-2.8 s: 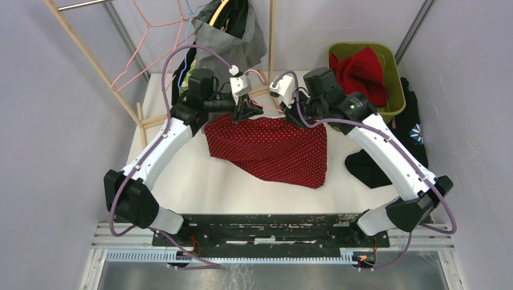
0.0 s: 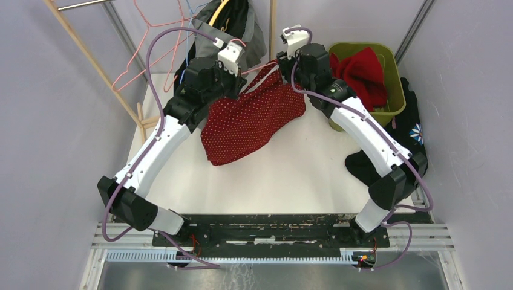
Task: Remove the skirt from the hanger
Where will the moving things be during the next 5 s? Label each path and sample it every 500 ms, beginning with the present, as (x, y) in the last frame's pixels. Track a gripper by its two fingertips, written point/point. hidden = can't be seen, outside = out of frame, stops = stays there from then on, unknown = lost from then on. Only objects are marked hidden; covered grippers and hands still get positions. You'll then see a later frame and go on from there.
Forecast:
red polka-dot skirt: (250, 116) (252, 111) (249, 115) (243, 121) (242, 129) (322, 74) (361, 56) (357, 70) (341, 82) stops
pink wire hanger: (247, 80) (247, 82) (247, 86) (251, 68) (260, 43) (242, 72) (231, 93) (227, 98) (215, 96) (176, 102) (139, 105)
robot's left gripper: (246, 80)/(246, 80) (246, 82)/(246, 82) (243, 90)/(243, 90) (238, 85)/(238, 85) (257, 34)/(257, 34) (240, 64)/(240, 64) (227, 86)/(227, 86) (222, 88)/(222, 88) (216, 84)/(216, 84) (163, 89)/(163, 89) (130, 95)/(130, 95)
robot's right gripper: (282, 66)/(294, 61) (285, 66)/(285, 66) (302, 50)/(302, 50) (291, 63)/(291, 63) (272, 86)/(272, 86) (344, 10)/(344, 10) outside (421, 23)/(421, 23) (326, 82)/(326, 82) (335, 78)/(346, 83) (342, 40)/(360, 45)

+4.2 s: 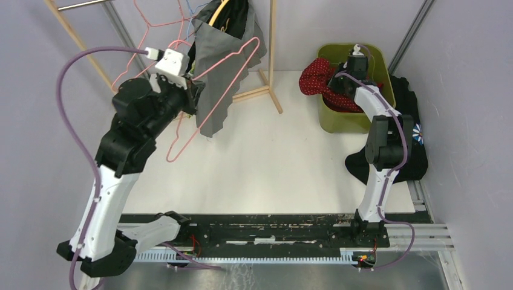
pink wire hanger: (210, 95) (159, 106) (141, 99) (149, 83) (159, 69) (168, 56) (159, 55) (155, 55) (161, 45) (158, 42) (156, 40)
robot's left gripper: (204, 83)/(204, 83) (141, 94)/(141, 94) (131, 87)/(131, 87) (157, 62)/(157, 62) (159, 44)/(159, 44) (153, 47)/(153, 47) (147, 49)/(147, 49) (137, 60)/(137, 60) (143, 47)/(143, 47) (153, 18)/(153, 18) (151, 14)/(151, 14)
robot's right gripper: (328, 84)/(331, 85) (337, 74)/(349, 79) (344, 22)/(364, 27) (338, 16)/(356, 20) (340, 16)/(357, 21) (338, 17)/(355, 22) (336, 18)/(352, 23) (331, 21)/(347, 26) stops

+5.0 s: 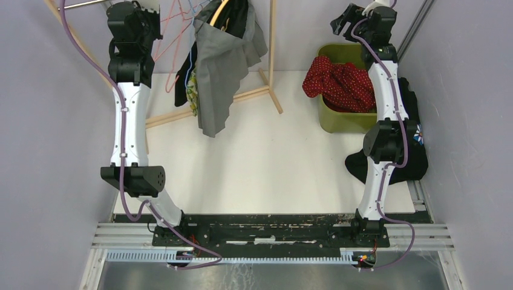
pink wire hanger: (156, 40) (161, 41) (167, 42) (168, 43) (159, 43) stops
robot's left gripper: (151, 14)/(151, 14) (156, 6)/(156, 6) (163, 11)/(163, 11) (164, 11)/(164, 11) (157, 7)/(162, 8) (148, 5)/(159, 7) (153, 14)/(162, 15) (150, 13)/(164, 15) (143, 20)/(163, 24) (148, 30)/(167, 34) (177, 36)/(191, 40)
robot's right gripper: (332, 23)/(347, 27) (332, 25)/(348, 29) (335, 25)/(350, 30) (336, 25)/(351, 30) (335, 25)/(350, 30) (334, 27)/(349, 32) (335, 29)/(349, 33) (335, 30)/(350, 35) (336, 29)/(350, 34) (334, 34)/(348, 39) (334, 34)/(348, 39)

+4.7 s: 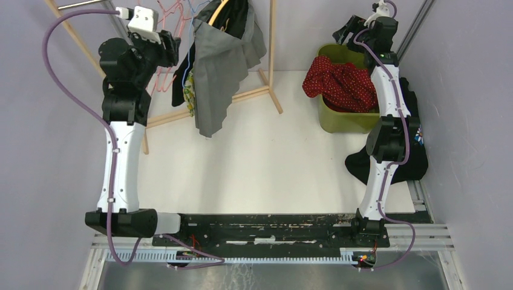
pink wire hanger: (161, 46) (162, 45) (163, 43) (165, 42) (168, 42) (168, 42) (169, 42) (171, 42) stops
robot's left gripper: (163, 34)/(179, 38) (177, 32)/(191, 36) (178, 33)/(191, 36) (179, 34)/(193, 38) (176, 25)/(191, 31) (178, 31)/(191, 35) (182, 37)/(187, 38) (185, 36)/(185, 36) (186, 31)/(200, 36) (181, 21)/(195, 27) (175, 27)/(183, 28)

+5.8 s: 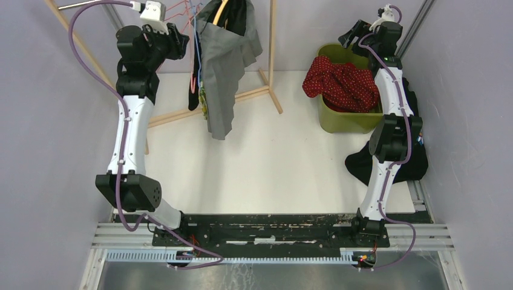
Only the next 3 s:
robot's left gripper: (178, 35)/(188, 37) (176, 33)/(186, 35) (193, 33)/(201, 35) (187, 31)/(195, 32) (180, 30)/(186, 31) (181, 32)/(188, 33) (181, 34)/(187, 35)

